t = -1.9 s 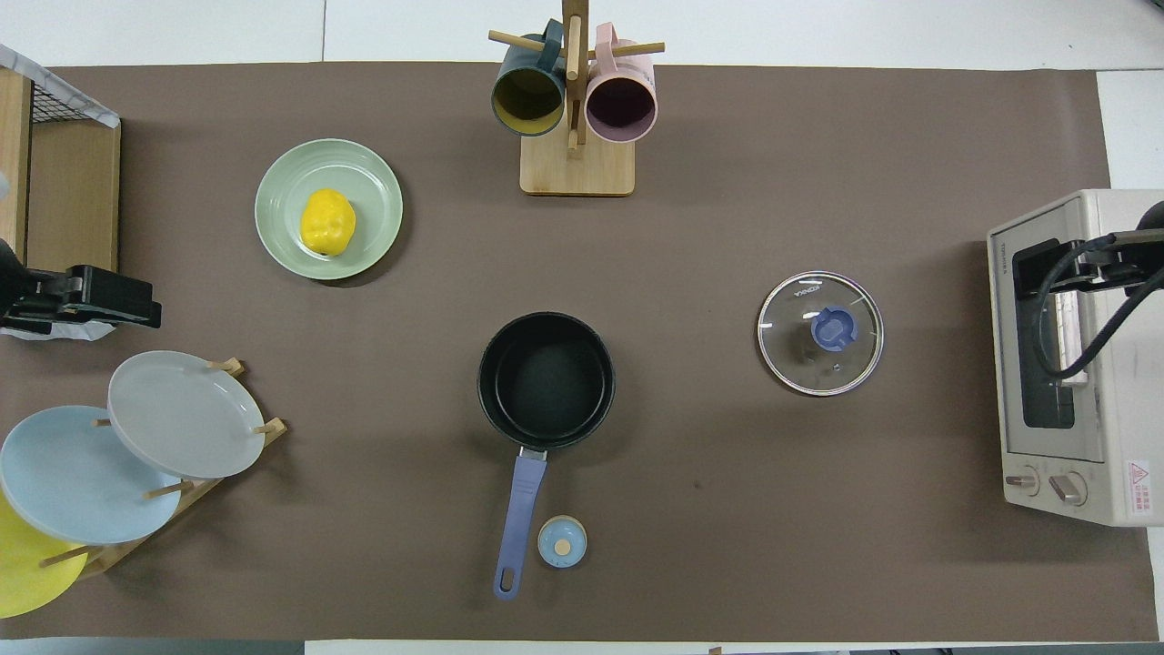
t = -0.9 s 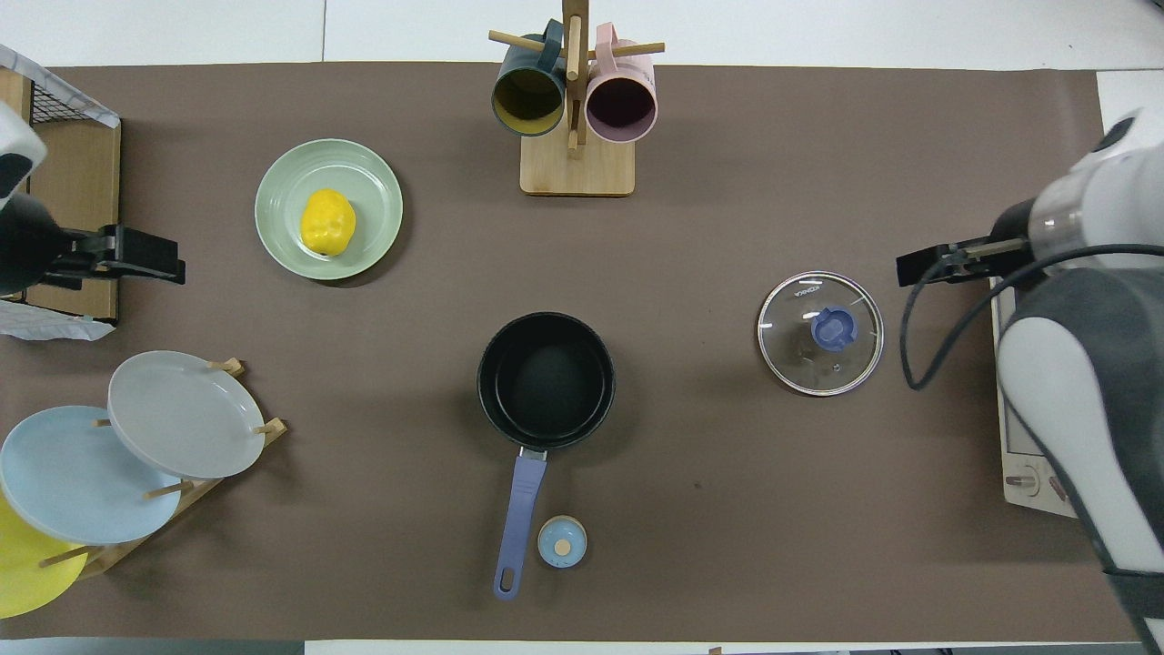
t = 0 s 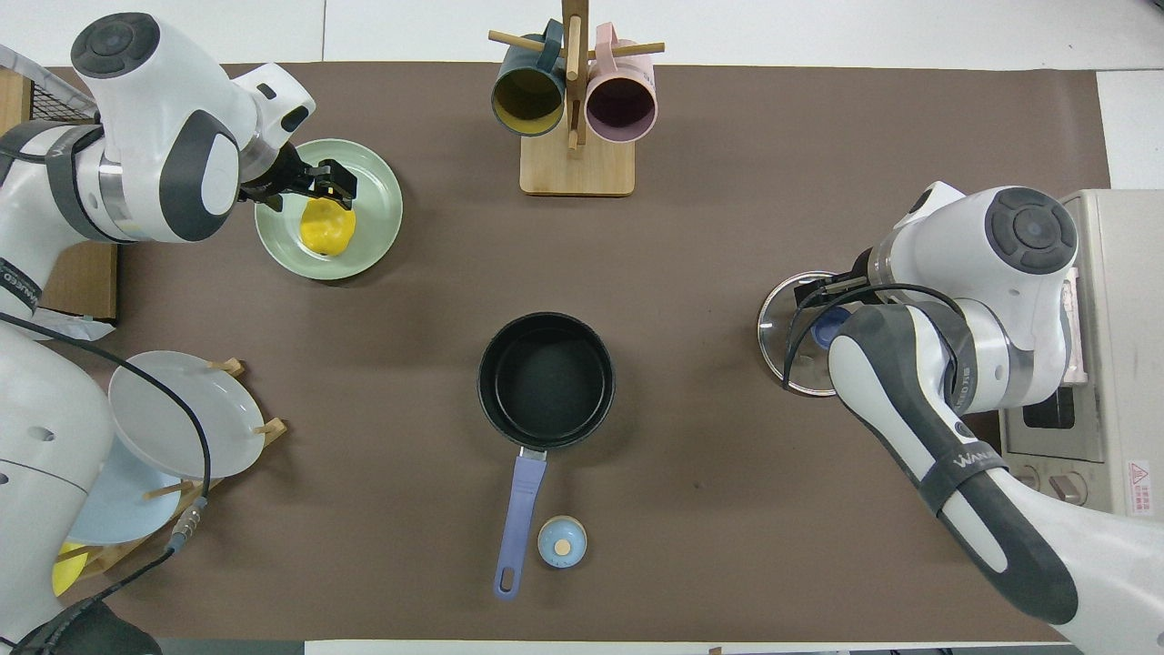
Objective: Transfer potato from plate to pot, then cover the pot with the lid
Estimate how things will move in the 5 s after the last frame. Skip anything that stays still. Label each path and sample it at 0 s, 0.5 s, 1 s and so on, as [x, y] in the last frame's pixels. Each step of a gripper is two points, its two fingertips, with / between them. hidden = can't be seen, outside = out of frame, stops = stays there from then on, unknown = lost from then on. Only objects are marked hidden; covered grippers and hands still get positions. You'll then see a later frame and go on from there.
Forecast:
yellow potato: [327, 222] [327, 222] [318, 214] [431, 276] [517, 341] [543, 390] [543, 404] [539, 407] stops
glass lid with blue knob: [820, 333] [820, 333] [820, 333] [818, 333] [821, 329] [844, 316] [851, 304] [801, 300] [784, 302] [629, 349] [576, 361]
robot's left gripper: [342, 198]/[278, 200] [354, 208]/[295, 208] [330, 190]/[288, 193] [445, 233]/[394, 245] [552, 333]/[508, 340] [561, 367]/[519, 372] [559, 379]/[519, 383] [568, 383]/[509, 387] [448, 275]/[364, 288] [193, 252]/[99, 255] [148, 282]/[48, 282]
robot's right gripper: [864, 290]/[801, 300] [860, 309]/[797, 316] [851, 320]/[799, 327] [845, 322]/[803, 328] [841, 312]/[798, 319] [907, 286]/[853, 298] [879, 277]/[823, 293] [832, 274]/[777, 287] [822, 281]/[769, 293] [668, 328]/[613, 337] [604, 348]/[553, 355]

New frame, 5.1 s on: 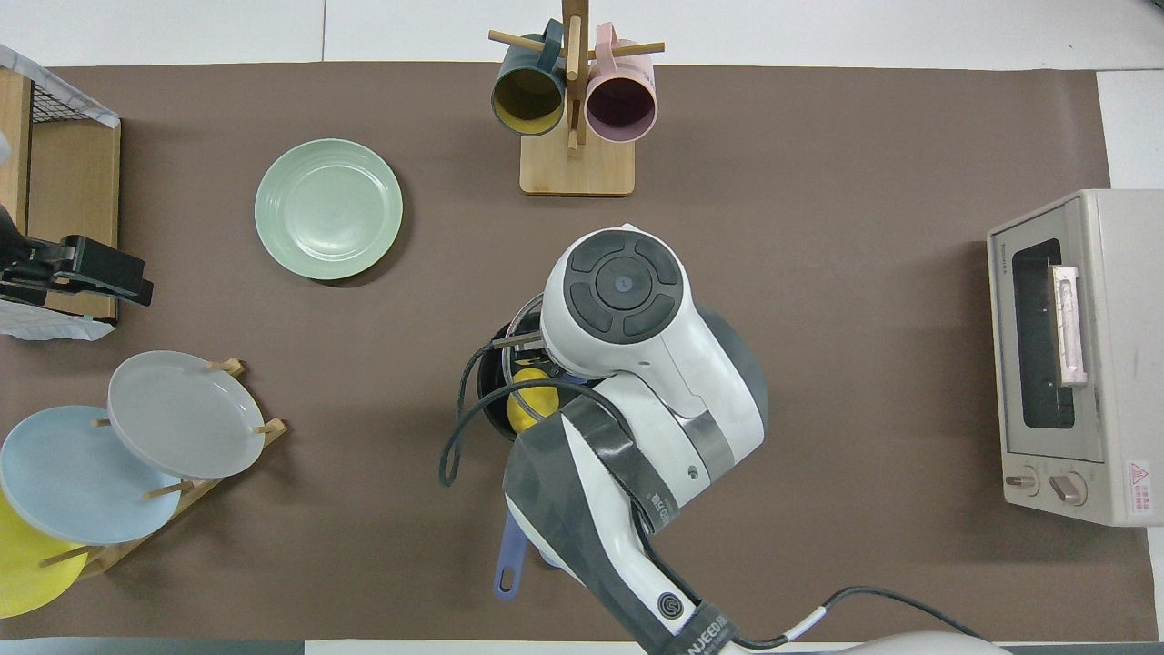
glass lid with blue knob: [571, 362] [551, 377] stops
robot's left gripper: [139, 291]/[38, 291] [123, 319]/[14, 317] [134, 319]/[27, 317] [130, 318]/[23, 316] [131, 301]/[23, 301] [126, 298]/[17, 299] [125, 294]/[17, 295] [125, 293]/[16, 294] [125, 292]/[16, 293] [124, 286]/[15, 287] [124, 281]/[14, 282]
robot's right gripper: [603, 346]/[551, 353] [570, 368]/[521, 377] [572, 368]/[523, 376] [570, 368]/[522, 376] [577, 358]/[505, 371] [724, 247]/[640, 251] [965, 219]/[871, 221] [1110, 277]/[1010, 285] [1106, 300]/[1008, 310] [1119, 292]/[1019, 302] [1119, 288]/[1019, 298]

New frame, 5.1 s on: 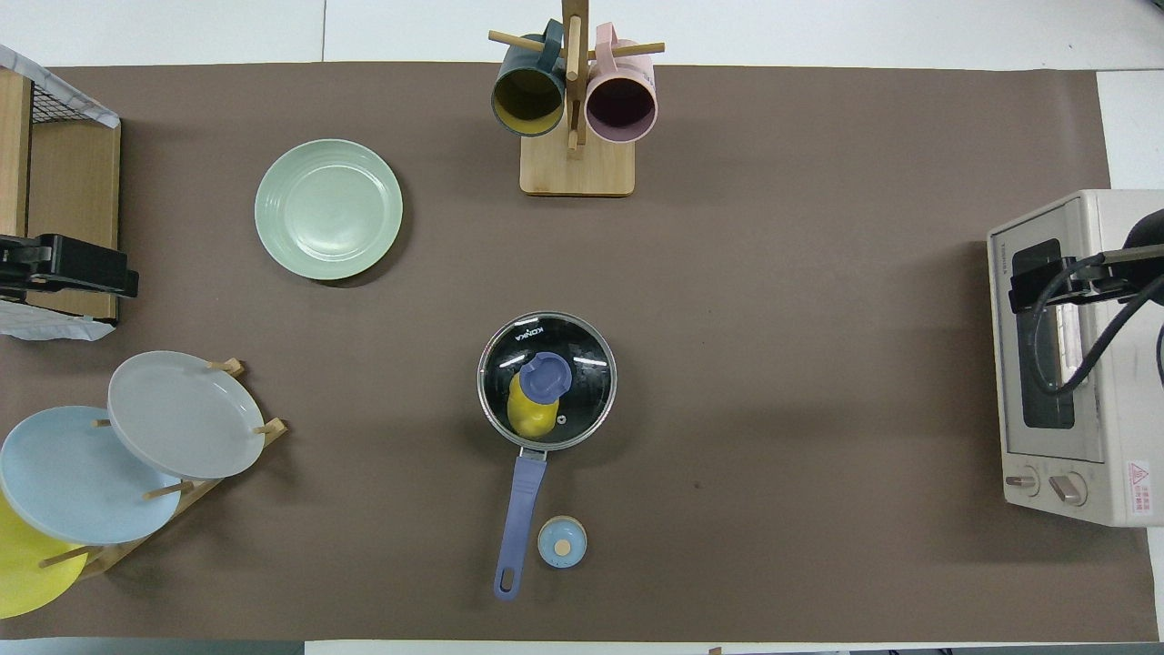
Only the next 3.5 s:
robot's right gripper: [1122, 287]/[1022, 296] [1131, 287]/[1030, 295] [1131, 287]/[1031, 295] [1147, 289]/[1047, 294] stops

